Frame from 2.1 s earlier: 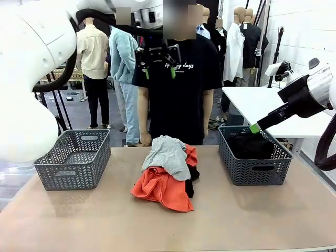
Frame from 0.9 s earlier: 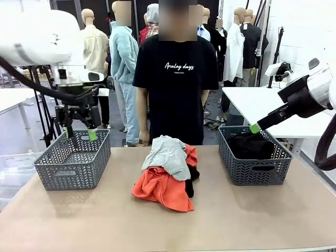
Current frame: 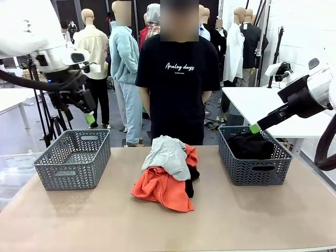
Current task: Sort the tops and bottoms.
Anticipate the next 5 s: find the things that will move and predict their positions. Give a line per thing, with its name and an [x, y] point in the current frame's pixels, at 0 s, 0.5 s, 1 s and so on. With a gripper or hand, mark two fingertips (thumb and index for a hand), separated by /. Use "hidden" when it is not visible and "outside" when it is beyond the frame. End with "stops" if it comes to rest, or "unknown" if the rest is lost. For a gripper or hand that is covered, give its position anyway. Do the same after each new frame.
robot's left gripper: [91, 123]/[72, 121] [88, 130]/[74, 124] [95, 127]/[80, 121] [95, 132]/[81, 125] stops
robot's right gripper: [270, 121]/[253, 130] [269, 121]/[253, 130] [270, 121]/[253, 130] [228, 108]/[214, 117] [189, 116]/[178, 121] [180, 131]/[170, 137] [181, 130]/[171, 136] [172, 128]/[157, 133] [182, 139]/[166, 144] [180, 141]/[163, 145] [178, 144]/[164, 147]

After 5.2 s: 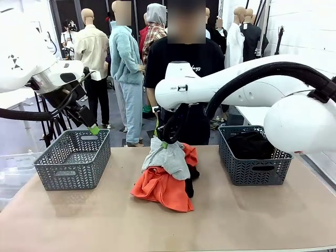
light grey shorts: [166, 158] [166, 157] [166, 157] [170, 134] [173, 121] stops
hand on the left: outside outside outside outside outside outside outside outside [107, 106]/[101, 103] [102, 111]/[96, 112] [99, 115]/[94, 119]
robot's right gripper: [175, 144]/[165, 147] [171, 146]/[169, 147] [171, 146]/[169, 147] [169, 124]/[167, 125] [174, 104]/[171, 105] stops

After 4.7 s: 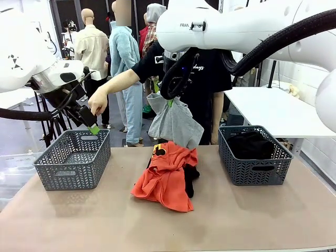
light grey shorts: [175, 121] [175, 121] [174, 120] [167, 117] [153, 113] [143, 114] [113, 110] [104, 108] [101, 114] [93, 120] [80, 127]
hand on the left: [98, 114]/[93, 117] [99, 116]/[94, 119] [96, 113]/[91, 118] [95, 110]/[90, 117] [95, 109]/[89, 118] [94, 108]/[88, 116] [95, 104]/[89, 112] [94, 99]/[88, 107] [94, 99]/[88, 105] [106, 108]/[100, 113] [132, 128]/[127, 132]
hand on the right: [212, 143]/[215, 147] [212, 143]/[215, 147] [209, 142]/[213, 147] [207, 142]/[210, 146] [206, 142]/[210, 147] [205, 143]/[209, 147] stops
robot's left gripper: [96, 132]/[81, 125] [96, 132]/[81, 125] [96, 132]/[81, 125] [96, 132]/[81, 125] [77, 134]/[62, 127] [62, 132]/[47, 125] stops
robot's right gripper: [175, 105]/[172, 106] [175, 105]/[172, 106] [175, 105]/[172, 106] [167, 102]/[165, 102] [149, 103]/[146, 104] [151, 101]/[148, 102] [113, 96]/[111, 97] [104, 98]/[102, 99] [105, 96]/[104, 98] [95, 109]/[94, 111] [79, 108]/[78, 110]

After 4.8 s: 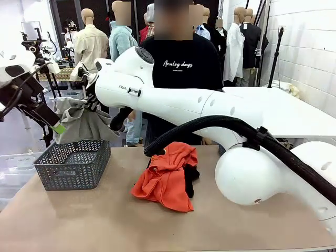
light grey shorts: [85, 121] [74, 136] [75, 144] [77, 151] [77, 152] [76, 156] [75, 160] stops
hand on the left: [124, 122]/[119, 125] [143, 138]/[140, 142] [145, 139]/[142, 144] [146, 140]/[143, 145] [146, 140]/[143, 146] [146, 141]/[143, 146] [146, 142]/[143, 146] [146, 142]/[144, 146] [146, 142]/[144, 146] [146, 142]/[144, 146] outside
robot's right gripper: [85, 107]/[84, 109] [77, 119]/[77, 121] [77, 130]/[76, 133] [82, 127]/[80, 137] [88, 112]/[84, 128] [95, 125]/[94, 141] [94, 129]/[97, 146] [86, 96]/[85, 116] [95, 90]/[91, 109] stops

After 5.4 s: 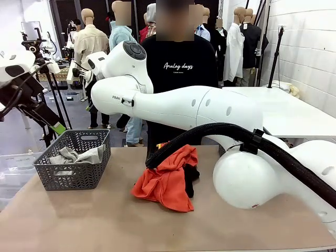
robot's right gripper: [93, 90]/[89, 109] [93, 90]/[89, 109] [93, 90]/[89, 109] [93, 90]/[89, 109] [104, 76]/[97, 94] [121, 55]/[106, 69] [122, 55]/[107, 69] [143, 73]/[126, 82] [151, 66]/[129, 68] [160, 90]/[136, 89] [158, 86]/[135, 85]

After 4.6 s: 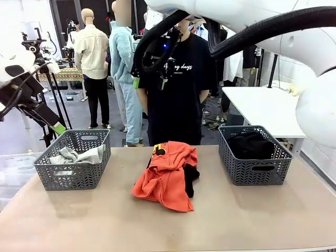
robot's left gripper: [62, 132]/[47, 125] [62, 132]/[47, 125] [62, 132]/[47, 125] [62, 132]/[47, 125] [62, 132]/[47, 125] [62, 132]/[47, 125] [67, 134]/[52, 127] [120, 149]/[109, 138] [122, 146]/[111, 136] [140, 134]/[128, 125] [156, 141]/[143, 133]
robot's right gripper: [160, 90]/[137, 89] [158, 87]/[135, 86] [199, 110]/[180, 106] [254, 147]/[231, 139] [254, 147]/[231, 141] [273, 119]/[255, 129] [275, 118]/[257, 127] stops

